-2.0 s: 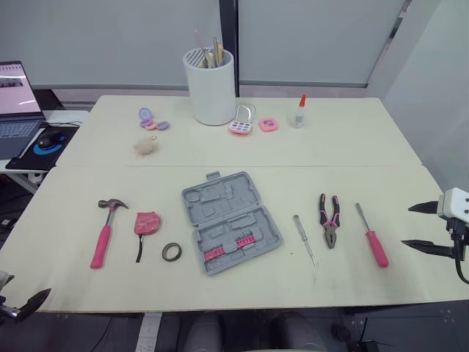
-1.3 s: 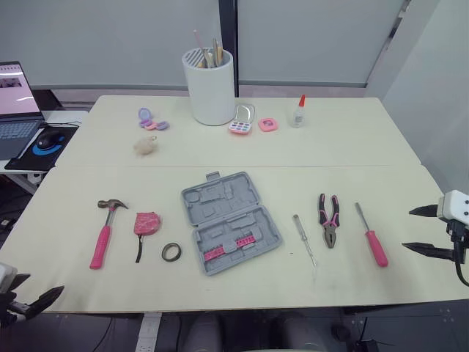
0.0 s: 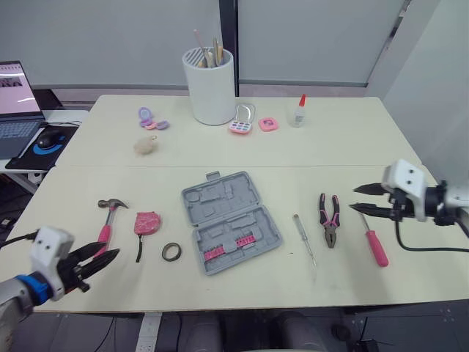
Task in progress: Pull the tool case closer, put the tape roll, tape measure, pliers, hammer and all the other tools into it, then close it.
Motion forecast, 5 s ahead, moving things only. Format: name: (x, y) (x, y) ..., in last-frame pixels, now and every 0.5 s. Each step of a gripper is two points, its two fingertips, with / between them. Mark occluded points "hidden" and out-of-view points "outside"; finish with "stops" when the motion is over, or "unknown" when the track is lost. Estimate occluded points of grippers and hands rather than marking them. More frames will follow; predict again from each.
grey tool case: (232, 223) (231, 223) (231, 222) (230, 222) (240, 235) (249, 247) (250, 258) (248, 264) (247, 268) stops
left gripper: (107, 243)/(120, 249) (135, 236)/(145, 241) (164, 230)/(170, 233) (192, 224)/(194, 224) (202, 232)/(205, 233) (213, 240)/(215, 241) (213, 248)/(215, 250) (211, 255)/(213, 256) (209, 259)/(211, 260) (208, 262)/(210, 263) (199, 266)/(201, 269)
right gripper: (353, 190)/(348, 205) (321, 195)/(317, 206) (288, 200)/(286, 206) (256, 205)/(255, 207) (270, 220)/(268, 222) (284, 236)/(282, 237) (286, 248)/(284, 250) (285, 255)/(283, 256) (284, 259)/(282, 260) (284, 261)/(282, 262) (294, 259)/(292, 261)

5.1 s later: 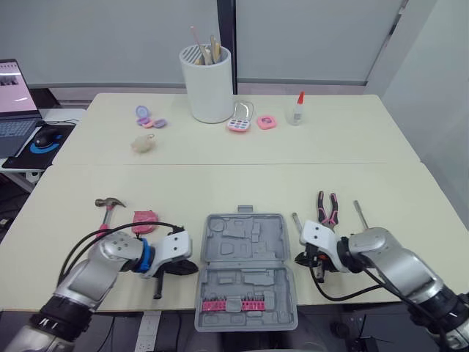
black tape roll: hidden (170, 252) (170, 252) (170, 252) (170, 252) (170, 252) (170, 252) (172, 248) (205, 224) (213, 222) (216, 223)
left gripper: (196, 267)/(199, 270) (105, 232)/(108, 237) (81, 248)/(94, 260) (58, 264)/(80, 284) (132, 241)/(141, 276) (168, 246)/(171, 271) (174, 249)/(177, 272) (178, 248)/(180, 257) (210, 224)/(213, 231) (217, 221)/(221, 228) (221, 221)/(224, 229)
right gripper: (296, 258)/(294, 261) (358, 224)/(355, 227) (371, 215)/(366, 233) (384, 207)/(377, 239) (310, 208)/(314, 249) (280, 221)/(284, 265) (274, 223)/(279, 265) (276, 224)/(280, 266) (283, 217)/(281, 256) (283, 214)/(280, 252) (283, 214)/(279, 251)

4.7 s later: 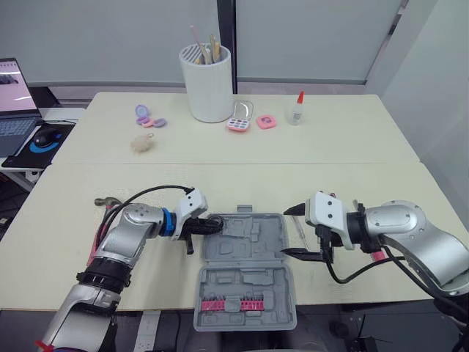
left gripper: (219, 222)/(222, 229) (222, 220)/(225, 229) (222, 217)/(226, 230) (216, 212)/(221, 232) (213, 219)/(215, 233) (216, 223)/(216, 236) (219, 224)/(219, 229) (219, 222)/(221, 226) (219, 220)/(219, 230) (219, 220)/(218, 231) (220, 223)/(221, 227)

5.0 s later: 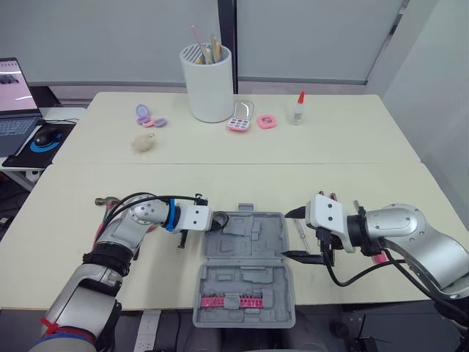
black tape roll: (219, 220) (189, 232) (185, 239) (181, 246) (177, 253) (192, 239) (206, 225) (215, 219) stops
left gripper: (220, 223)/(221, 227) (188, 235)/(192, 240) (186, 241)/(188, 249) (183, 248)/(184, 259) (180, 254)/(180, 268) (195, 239)/(196, 250) (210, 225)/(212, 232) (219, 218)/(223, 224) (220, 222)/(224, 228) (220, 219)/(224, 230) (218, 212)/(222, 232)
right gripper: (284, 216)/(281, 253) (281, 219)/(278, 257) (279, 220)/(277, 259) (277, 222)/(275, 262) (275, 224)/(273, 264) (275, 222)/(272, 261) (275, 219)/(271, 257) stops

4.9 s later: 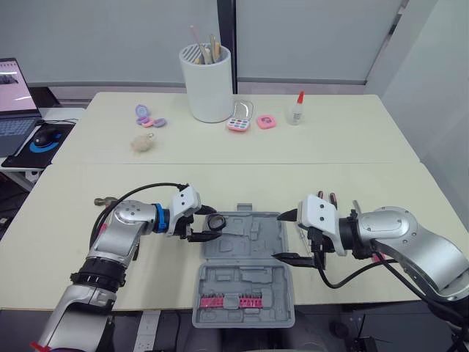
pink tape measure: hidden hidden hidden hidden (147, 222) (147, 222) (147, 222) (147, 222) (150, 220) (151, 220) (154, 231)
left gripper: (217, 211)/(222, 234) (220, 214)/(223, 227) (223, 216)/(225, 222) (221, 215)/(223, 221) (187, 202)/(192, 208) (103, 223)/(119, 231) (92, 245)/(116, 250) (81, 266)/(113, 268) (112, 244)/(146, 244) (137, 232)/(156, 232) (147, 243)/(155, 243)
right gripper: (276, 219)/(271, 255) (277, 219)/(272, 256) (277, 219)/(272, 256) (277, 218)/(273, 255) (293, 213)/(286, 248) (349, 207)/(336, 239) (336, 207)/(328, 242) (324, 207)/(319, 246) (291, 209)/(292, 250) (284, 211)/(286, 252) (283, 214)/(286, 256)

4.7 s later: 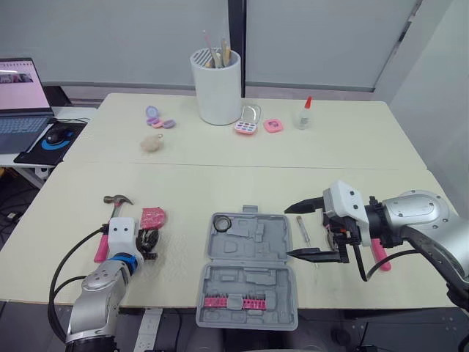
pink tape measure: (152, 219) (154, 238) (156, 258) (158, 273) (158, 273) (158, 273) (158, 273) (158, 273) (161, 271) (188, 225) (245, 228)
left gripper: (147, 230)/(155, 230) (148, 251)/(155, 252) (149, 272)/(155, 273) (149, 289)/(154, 292) (136, 293)/(150, 307) (131, 271)/(143, 299) (146, 257)/(151, 292) (151, 258)/(155, 290) (159, 258)/(163, 285) (186, 210)/(189, 241) (247, 213)/(243, 244)
right gripper: (284, 212)/(286, 253) (283, 215)/(286, 257) (281, 219)/(286, 262) (280, 221)/(285, 266) (276, 221)/(283, 266) (268, 222)/(276, 269) (264, 226)/(271, 274) (265, 228)/(273, 276) (267, 231)/(275, 278) (273, 230)/(272, 271) (267, 235)/(253, 249)

